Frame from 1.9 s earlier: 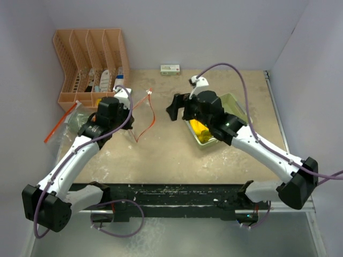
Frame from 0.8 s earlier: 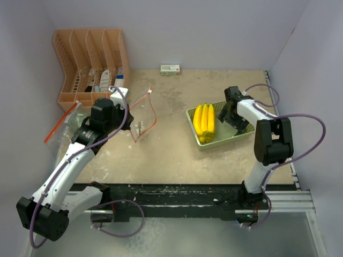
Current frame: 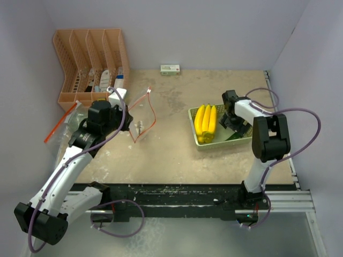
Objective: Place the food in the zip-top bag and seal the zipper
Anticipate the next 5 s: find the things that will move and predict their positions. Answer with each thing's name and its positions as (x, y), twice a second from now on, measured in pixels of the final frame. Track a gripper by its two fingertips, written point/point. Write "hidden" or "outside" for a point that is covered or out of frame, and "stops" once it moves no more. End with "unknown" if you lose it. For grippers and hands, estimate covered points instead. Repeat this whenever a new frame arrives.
green cucumber: (236, 134) (228, 132) (214, 112) (170, 116) (154, 109) (151, 111) (146, 121) (145, 123) stops
bunch of yellow bananas: (205, 124) (205, 124) (205, 124) (205, 124) (205, 124) (205, 124) (205, 124) (205, 124) (205, 124) (203, 122) (194, 117)
robot's left gripper: (132, 117)/(132, 117) (132, 118)/(132, 118) (133, 119)/(133, 119) (135, 119)/(135, 119) (139, 119)/(139, 119) stops
robot's right gripper: (227, 128)/(242, 137) (233, 131)/(234, 132) (224, 102)/(227, 103) (162, 105)/(164, 103) (148, 94)/(151, 92) (148, 97)/(152, 96) (143, 102)/(159, 96) (192, 91)/(213, 93) (208, 110)/(223, 115) (204, 116)/(213, 120) (215, 112)/(217, 113)

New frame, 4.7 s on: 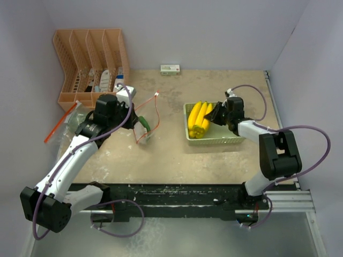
clear zip-top bag with orange zipper: (145, 117) (146, 118) (148, 117) (150, 116) (149, 116) (141, 117) (134, 119) (135, 119) (136, 118) (141, 118) (146, 119)
green cucumber: (145, 124) (146, 125) (147, 125) (150, 122) (149, 121) (135, 124) (120, 129) (122, 128) (125, 127) (132, 128) (139, 130)
bunch of yellow bananas: (200, 119) (190, 115) (179, 111) (162, 107) (155, 99) (157, 99) (159, 102) (155, 104) (151, 104) (157, 95) (162, 88)
whitish mushroom-like food item: (142, 133) (143, 134) (145, 134) (149, 134) (149, 135) (142, 134) (133, 137) (136, 137) (139, 137) (145, 137) (151, 138)
robot's left gripper: (139, 118)/(139, 118) (139, 119)/(139, 119) (142, 116)/(142, 116) (145, 114)/(145, 114) (145, 113)/(145, 113) (148, 110)/(148, 110) (150, 110)/(150, 110) (151, 111)/(151, 111) (151, 109)/(151, 109) (150, 110)/(150, 110) (153, 113)/(153, 113)
robot's right gripper: (207, 117)/(209, 118) (218, 103)/(221, 104) (187, 104)/(190, 103) (168, 101)/(170, 99) (163, 92)/(167, 91) (167, 98)/(172, 98) (162, 97)/(167, 97) (164, 95)/(170, 95) (156, 99)/(162, 99) (167, 85)/(172, 86) (171, 87)/(176, 88)

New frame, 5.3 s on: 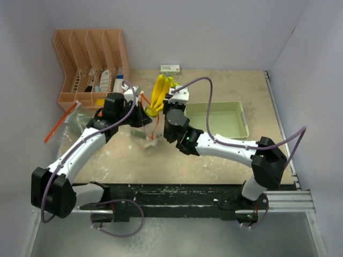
clear zip-top bag with orange zipper: (146, 122) (142, 121) (138, 120) (156, 121) (160, 123) (155, 124) (150, 122) (145, 120) (166, 121) (161, 128) (149, 115)
green cucumber: (139, 134) (134, 134) (128, 134) (153, 133) (156, 134) (148, 134) (143, 132) (137, 130) hidden (170, 139) hidden
bunch of yellow bananas: (161, 95) (158, 101) (155, 106) (167, 105) (171, 108) (171, 110) (171, 108) (170, 106) (177, 103) (169, 110) (172, 109)
whitish mushroom-like food item: (151, 141) (147, 141) (142, 140) (159, 143) (162, 144) (157, 144) (151, 143) (145, 142) (169, 143) (167, 147) (147, 133)
robot's left gripper: (152, 120)/(152, 120) (140, 126)/(140, 126) (141, 113)/(141, 113) (161, 120)/(161, 120) (162, 125)/(162, 125) (156, 125)/(156, 125) (153, 126)/(153, 126) (147, 122)/(147, 122) (169, 124)/(169, 124) (156, 137)/(156, 137) (150, 113)/(150, 113)
robot's right gripper: (170, 93)/(176, 94) (162, 100)/(168, 98) (165, 99)/(170, 98) (185, 96)/(190, 94) (177, 103)/(182, 102) (182, 108)/(187, 108) (185, 101)/(191, 101) (178, 101)/(183, 99) (188, 97)/(194, 95) (176, 104)/(181, 103) (181, 103)/(187, 102)

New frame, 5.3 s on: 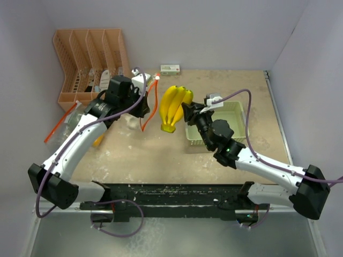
clear zip-top bag with orange zipper: (141, 105) (154, 124) (152, 122) (151, 122) (149, 123) (148, 123) (142, 128) (134, 134) (134, 133) (134, 131) (133, 130)
green cucumber: hidden (154, 133) (150, 131) (148, 131) (146, 131) (145, 132) (138, 137) (127, 146) (129, 139) (130, 135) (130, 134)
bunch of yellow bananas: (175, 107) (171, 107) (166, 107) (167, 108) (174, 109) (167, 110) (158, 111) (155, 116) (154, 123) (156, 129) (158, 133)
whitish mushroom-like food item: (132, 122) (155, 145) (152, 144) (151, 143) (150, 144) (150, 144) (146, 148) (139, 155) (136, 152) stops
robot's left gripper: (150, 110)/(150, 110) (150, 125)/(150, 125) (147, 124)/(147, 124) (147, 120)/(147, 120) (147, 122)/(147, 122) (147, 124)/(147, 124) (145, 124)/(145, 124) (149, 124)/(149, 124) (146, 125)/(146, 125) (135, 126)/(135, 126) (135, 126)/(135, 126)
robot's right gripper: (183, 102)/(188, 101) (178, 102)/(182, 101) (173, 103)/(177, 103) (171, 107)/(176, 107) (183, 106)/(188, 106) (173, 106)/(177, 104) (163, 105)/(167, 105) (161, 110)/(165, 109) (158, 115)/(163, 114) (166, 122)/(171, 121) (160, 126)/(176, 122)

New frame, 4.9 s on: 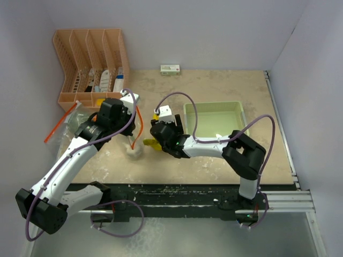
clear zip-top bag with orange zipper: (133, 130) (133, 130) (135, 129) (137, 128) (138, 127) (138, 125) (140, 122) (142, 117) (146, 113) (148, 111) (148, 120)
green cucumber: (130, 134) (130, 134) (131, 133) (135, 135) (135, 133) (135, 131) (137, 128) (141, 126) (143, 123) (144, 119) (144, 127)
bunch of yellow bananas: (158, 133) (158, 133) (157, 133) (161, 132) (163, 123) (165, 114) (169, 106) (173, 99) (168, 94) (163, 88) (166, 94)
whitish mushroom-like food item: (134, 152) (133, 152) (133, 152) (138, 151) (139, 150) (139, 148) (140, 145) (142, 141) (146, 137) (148, 135) (150, 140)
robot's left gripper: (135, 126)/(135, 126) (136, 127)/(136, 127) (137, 127)/(137, 127) (136, 127)/(136, 127) (138, 127)/(138, 127) (140, 123)/(140, 123) (141, 116)/(141, 116) (143, 115)/(143, 115) (148, 111)/(148, 111) stops
robot's right gripper: (161, 125)/(176, 122) (153, 126)/(172, 123) (154, 139)/(172, 140) (167, 139)/(180, 140) (180, 119)/(195, 117) (167, 125)/(181, 121) (183, 113)/(197, 110) (177, 104)/(194, 102) (162, 97)/(177, 99) (161, 94)/(176, 99) (165, 102)/(179, 105)

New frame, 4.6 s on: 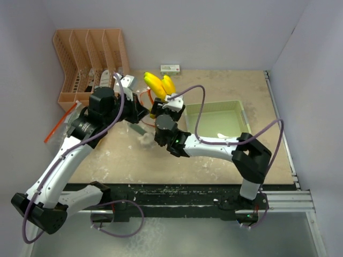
clear zip-top bag with orange zipper: (144, 117) (150, 121) (156, 123) (158, 119) (155, 120) (156, 120) (156, 120) (157, 120) (156, 120) (156, 122) (153, 123)
green cucumber: (138, 128) (146, 127) (157, 123) (163, 124) (154, 131) (155, 131) (156, 131) (156, 131) (156, 131) hidden hidden
bunch of yellow bananas: (160, 92) (168, 95) (175, 97) (180, 94) (189, 87) (218, 67) (252, 58) (291, 57) (288, 57) (185, 121) (166, 124)
whitish mushroom-like food item: (146, 139) (151, 140) (154, 141) hidden (152, 142) (154, 143) (155, 143) (156, 143) (155, 144) (155, 146) (154, 147)
robot's left gripper: (149, 110)/(149, 110) (145, 114)/(145, 114) (145, 117)/(145, 117) (151, 117)/(151, 117) (153, 118)/(153, 118) (154, 120)/(154, 120) (154, 119)/(154, 119) (154, 120)/(154, 120) (153, 120)/(153, 120) (153, 121)/(153, 121) (149, 122)/(149, 122)
robot's right gripper: (160, 98)/(174, 101) (168, 104)/(182, 106) (180, 101)/(194, 103) (190, 100)/(205, 100) (195, 94)/(211, 92) (227, 79)/(249, 79) (251, 67)/(277, 69) (277, 70)/(303, 73) (291, 46)/(313, 44) (171, 141)/(182, 123) (168, 131)/(180, 120)

